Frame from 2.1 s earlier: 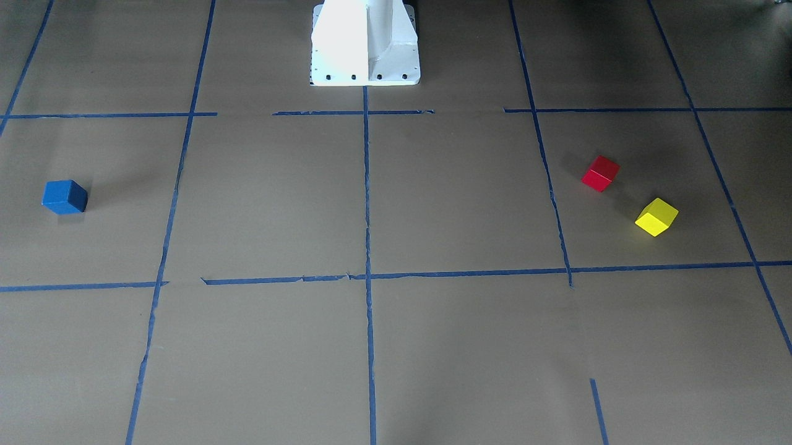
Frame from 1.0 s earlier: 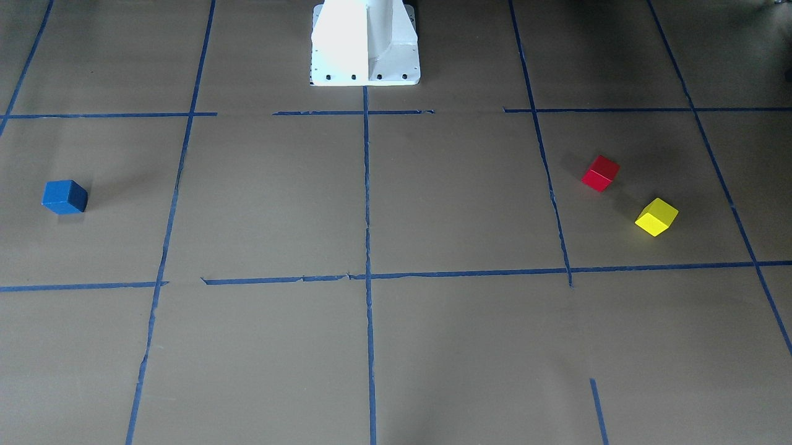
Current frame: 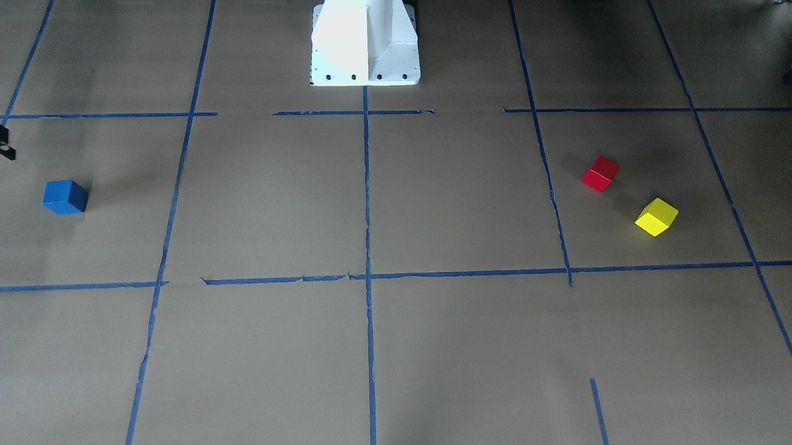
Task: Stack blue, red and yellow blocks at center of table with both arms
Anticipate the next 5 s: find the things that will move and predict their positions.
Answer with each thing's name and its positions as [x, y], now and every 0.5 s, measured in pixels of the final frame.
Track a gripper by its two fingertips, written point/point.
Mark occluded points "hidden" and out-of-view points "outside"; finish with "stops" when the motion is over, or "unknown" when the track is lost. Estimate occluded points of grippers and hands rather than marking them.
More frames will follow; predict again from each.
blue block: [64, 197] [64, 197] [64, 197] [64, 197] [142, 190] [227, 182] [309, 177] [371, 188] [381, 192] [377, 193] [372, 193]
robot's right gripper: [13, 158]/outside [66, 179]/[19, 187] [73, 187]/[27, 191] [86, 195]/[41, 199] [89, 198]/[63, 202] [183, 189]/[158, 194] [329, 177]/[302, 179] [392, 191]/[367, 191] [392, 197]/[368, 196] [385, 197]/[360, 196] [385, 194]/[348, 191]

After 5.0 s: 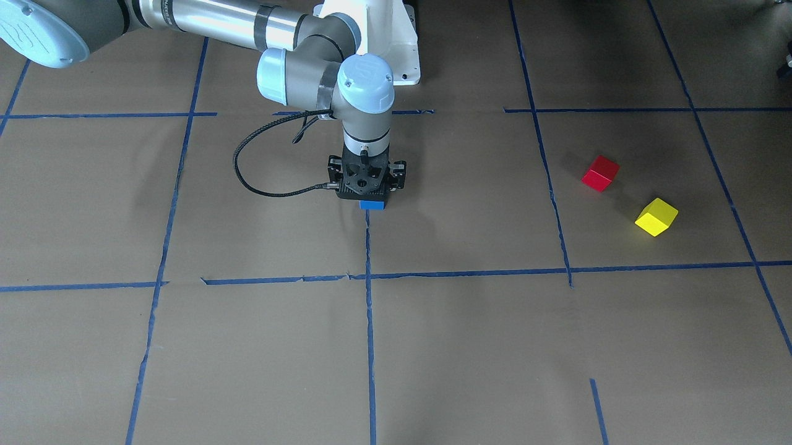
red block: [600, 173] [600, 173] [600, 173] [600, 173] [600, 173] [600, 173] [593, 173] [542, 169] [491, 166] [432, 169] [374, 172]
robot's left gripper: outside/[780, 76] outside/[774, 78] [737, 127]/[694, 108] [663, 172]/[623, 149] [641, 181]/[604, 160] [623, 178]/[587, 158] [617, 179]/[583, 160] [591, 176]/[570, 165] [500, 169]/[476, 160] [415, 162]/[389, 158] [386, 171]/[360, 169]
robot's right gripper: [384, 194]/[349, 191] [381, 176]/[337, 175] [332, 149]/[286, 151] [302, 143]/[256, 147] [301, 143]/[255, 147] [302, 142]/[255, 146] [302, 142]/[255, 146] [295, 144]/[248, 147] [228, 148]/[178, 155] [187, 152]/[135, 160] [180, 147]/[128, 155]

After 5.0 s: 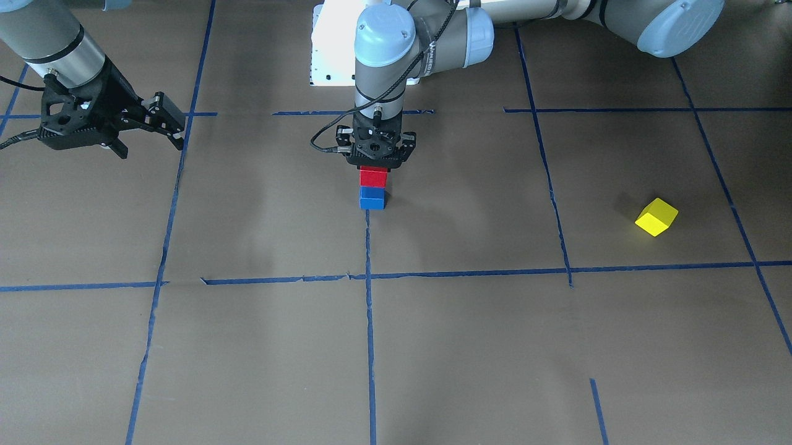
robot's left gripper: [386, 171]/[360, 169] [384, 177]/[359, 176] [382, 180]/[357, 179] [384, 183]/[357, 182] [389, 182]/[346, 180] [440, 172]/[390, 167] [570, 185]/[519, 172] [703, 204]/[654, 181] [733, 223]/[688, 202] [705, 227]/[663, 207] [680, 224]/[641, 203]
robot's right gripper: [180, 147]/[128, 155] [171, 142]/[120, 150] [164, 140]/[112, 147] [166, 140]/[113, 148] [167, 141]/[115, 149] [152, 144]/[99, 151] [98, 149]/[40, 158] [59, 145]/outside [40, 137]/outside stops

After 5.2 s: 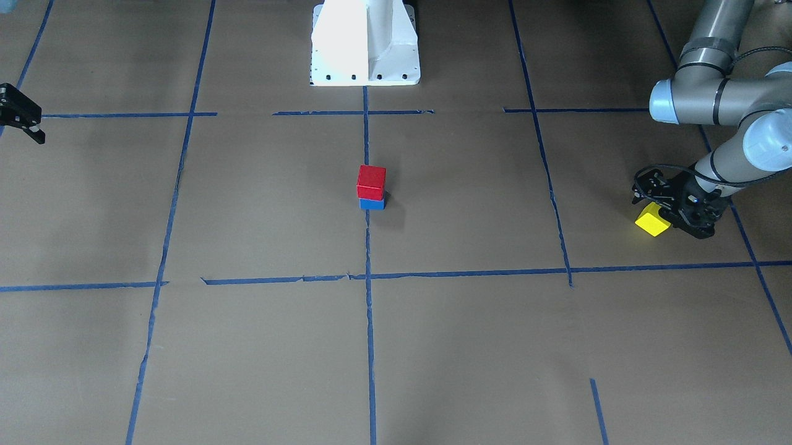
yellow block: [656, 216] [652, 214] [612, 207] [525, 185] [407, 152] [385, 154] [376, 161] [371, 165] stops
robot's left gripper: [674, 224]/[636, 202] [664, 222]/[630, 202] [640, 217]/[617, 205] [512, 188]/[487, 182] [408, 153]/[381, 152] [380, 155]/[352, 155] [383, 166]/[356, 165] [385, 170]/[358, 169] [384, 171]/[357, 170] [388, 171]/[348, 169] [408, 159]/[358, 154]

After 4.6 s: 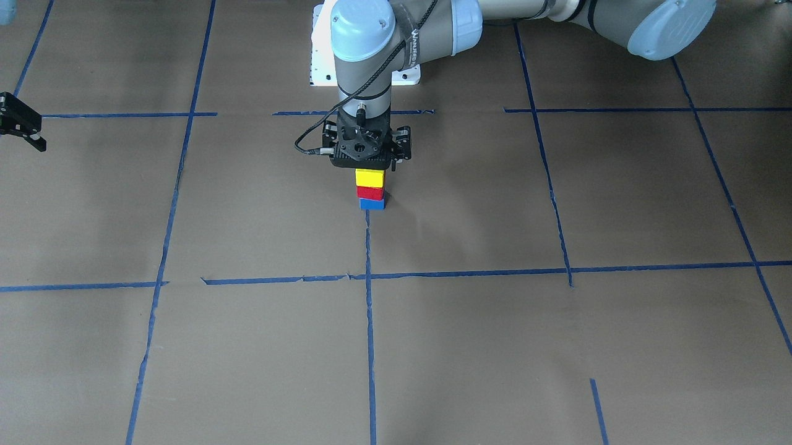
robot's left gripper: [391, 170]/[344, 167] [428, 151]/[377, 145] [535, 138]/[484, 129] [690, 138]/[637, 128] outside/[772, 115] outside outside outside outside outside outside
robot's right gripper: [42, 148]/outside [38, 150]/outside [3, 163]/outside outside outside outside outside outside outside outside outside

